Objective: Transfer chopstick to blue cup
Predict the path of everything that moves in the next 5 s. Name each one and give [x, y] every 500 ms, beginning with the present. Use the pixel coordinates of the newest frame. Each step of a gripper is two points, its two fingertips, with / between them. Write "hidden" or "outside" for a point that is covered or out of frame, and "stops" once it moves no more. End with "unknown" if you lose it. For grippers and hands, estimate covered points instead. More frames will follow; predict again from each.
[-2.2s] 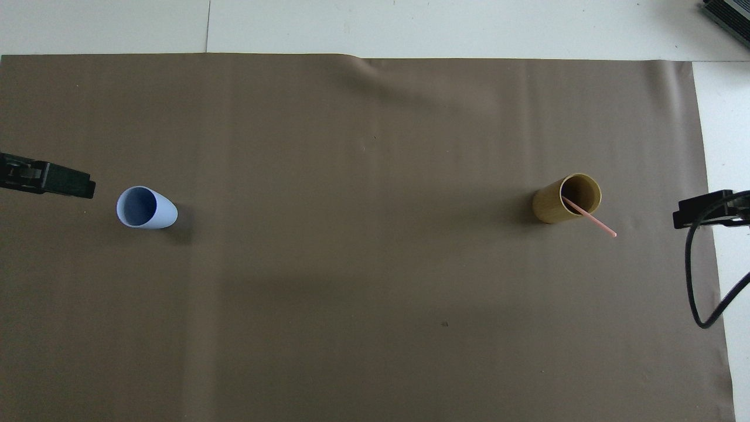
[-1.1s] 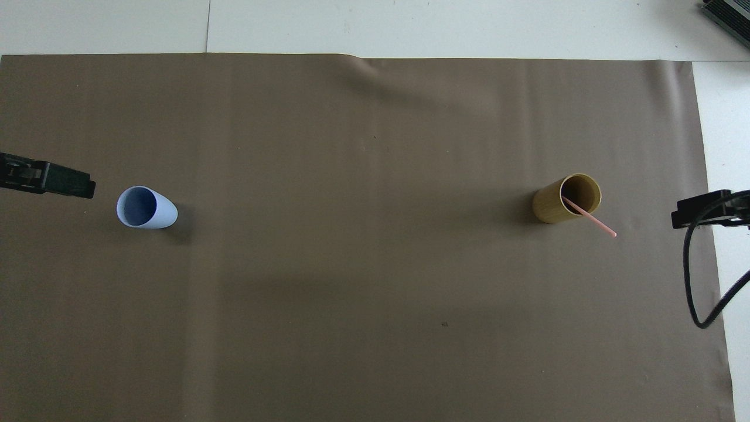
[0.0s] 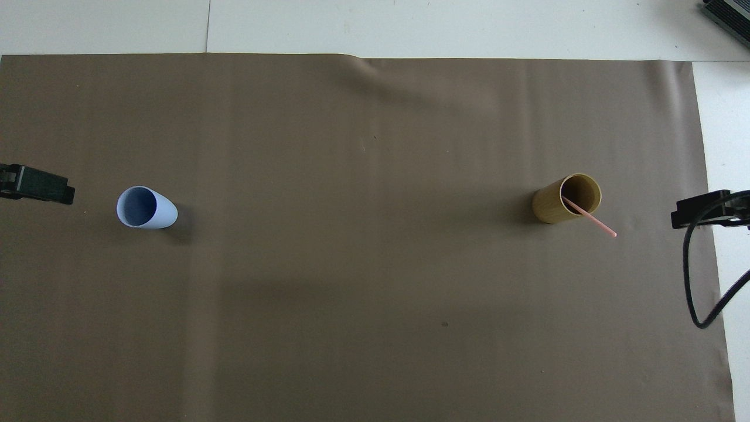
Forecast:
robot's left gripper: [62, 194]/outside [61, 195]/outside [61, 199]/outside [62, 199]/outside [61, 199]/outside [61, 199]/outside [61, 199]/outside [59, 199]/outside [43, 198]/outside [54, 202]/outside [54, 204]/outside
robot's right gripper: outside/[679, 219] outside/[679, 219] outside/[680, 219] outside/[680, 219] outside/[680, 219] outside/[680, 219] outside/[679, 217] [732, 208]/[664, 207] [668, 190]/[609, 188] [643, 221]/[590, 223] [642, 237]/[594, 240]

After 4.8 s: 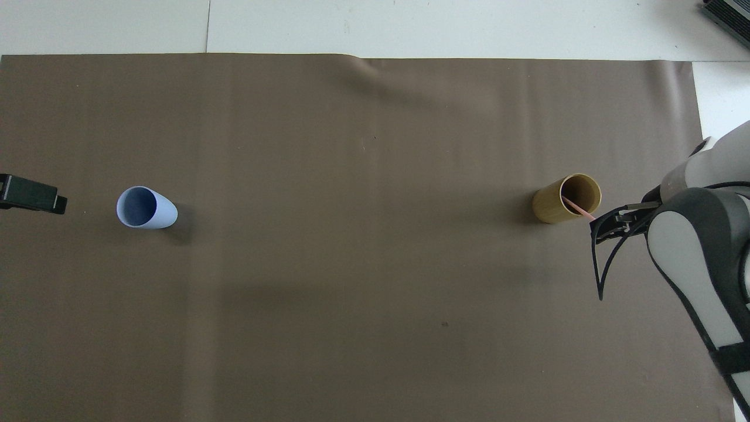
pink chopstick: [582, 211] [582, 211] [582, 210] [583, 207] [584, 205] [595, 204] [617, 212] [640, 232] [585, 237] [515, 224] [461, 230]
robot's right gripper: [645, 234]/[595, 237] [636, 238]/[593, 241] [621, 240]/[595, 241] [608, 241]/[605, 241] [610, 236]/[607, 236] [626, 235]/[623, 236] [679, 266]/[675, 266] [650, 286]/[645, 286] [564, 275]/[560, 276] [536, 266]/[533, 267] [481, 275]/[478, 275]

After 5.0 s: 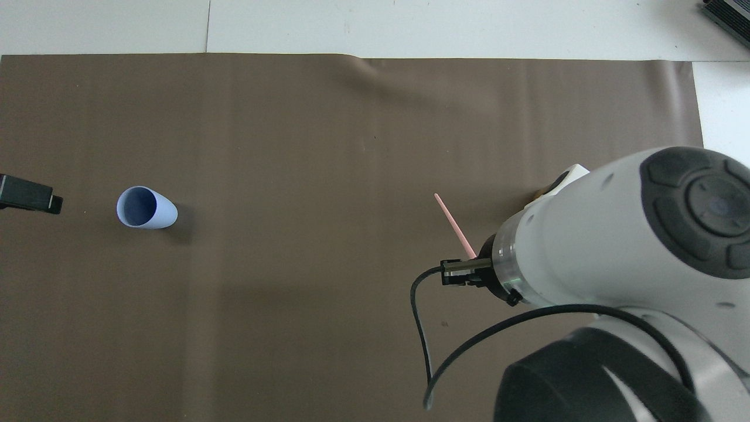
pink chopstick: [457, 231] [428, 237] [416, 239] stops
blue cup: [146, 207] [146, 207] [146, 207] [146, 207] [146, 207] [146, 207] [146, 207] [147, 208] [165, 210] [314, 225] [352, 238]
robot's left gripper: [50, 204]/outside [50, 204]/outside [50, 204]/outside [57, 215]/outside [89, 206]/[32, 204] [111, 210]/[64, 207] [133, 205]/[90, 204] [131, 208]/[125, 208] [158, 207]/[156, 207] [306, 230]/[305, 230] [359, 247]/[356, 247]
robot's right gripper: [476, 276]/[472, 276] [431, 287]/[427, 287] [431, 287]/[428, 287] [432, 287]/[428, 287] [432, 287]/[428, 287] [432, 287]/[428, 287] [432, 287]/[428, 287] [432, 287]/[428, 287] [432, 287]/[428, 287] [432, 287]/[428, 287] [439, 291]/[435, 291]

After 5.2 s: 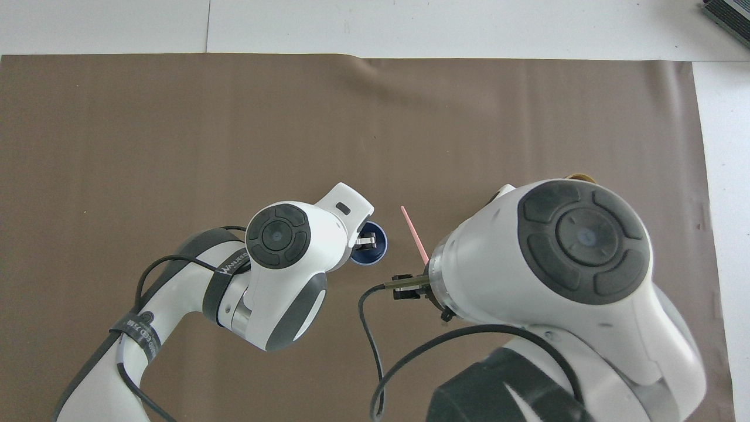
pink chopstick: [417, 240] [431, 251] [411, 270] [396, 280] [389, 270] [385, 264] stops
robot's left gripper: [360, 247]/[354, 247] [377, 240]/[334, 244] [276, 228]/[225, 230] [150, 216]/[86, 210] [57, 187]/outside [68, 203]/outside [65, 203]/outside stops
robot's right gripper: [447, 288]/[444, 288] [454, 297]/[450, 298] [443, 313]/[439, 313] [415, 325]/[411, 326] [412, 314]/[409, 315] [415, 302]/[395, 305] [462, 263]/[405, 273] [551, 215]/[488, 217] [648, 205]/[575, 198] outside/[684, 198] [732, 210]/[661, 207]

